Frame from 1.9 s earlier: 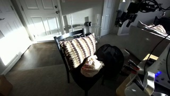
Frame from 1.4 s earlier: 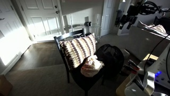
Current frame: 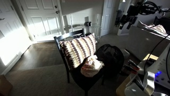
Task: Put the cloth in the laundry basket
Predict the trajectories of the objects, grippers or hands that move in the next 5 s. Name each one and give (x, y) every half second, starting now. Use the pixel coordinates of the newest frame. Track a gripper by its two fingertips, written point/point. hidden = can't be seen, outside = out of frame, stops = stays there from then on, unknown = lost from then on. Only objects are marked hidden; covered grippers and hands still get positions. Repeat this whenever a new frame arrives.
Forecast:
gripper: (127, 29)/(121, 29) (127, 29)/(121, 29) (127, 29)/(121, 29) (124, 29)/(117, 30) (114, 37)/(107, 39) (110, 41)/(103, 43) (108, 41)/(101, 43) (107, 42)/(100, 44) (102, 52)/(96, 54) (97, 55)/(92, 58) (96, 58)/(90, 61)

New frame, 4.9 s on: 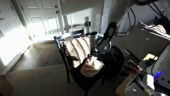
beige crumpled cloth: (92, 67) (92, 67) (92, 67) (92, 67) (92, 67) (92, 66) (93, 65) (95, 63) (96, 59) (98, 55) (99, 51)
gripper: (96, 57)/(90, 60) (94, 59)/(89, 62) (94, 60)/(89, 63) (92, 61)/(89, 64) (91, 62)/(90, 63) (91, 61)/(90, 61) (93, 57)/(93, 57) (95, 55)/(95, 55) (98, 49)/(98, 50) (100, 45)/(100, 45) (100, 41)/(100, 42)

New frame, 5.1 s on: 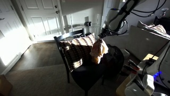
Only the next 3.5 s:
beige crumpled cloth: (99, 51) (104, 48) (108, 45) (112, 43) (114, 44) (113, 53) (110, 58) (110, 58)
gripper: (101, 41)/(100, 41) (107, 36)/(107, 36) (113, 34)/(113, 34) (116, 33)/(115, 33) (118, 33)/(117, 33) (117, 34)/(115, 33) (117, 36)/(112, 36) (117, 36)/(111, 36)

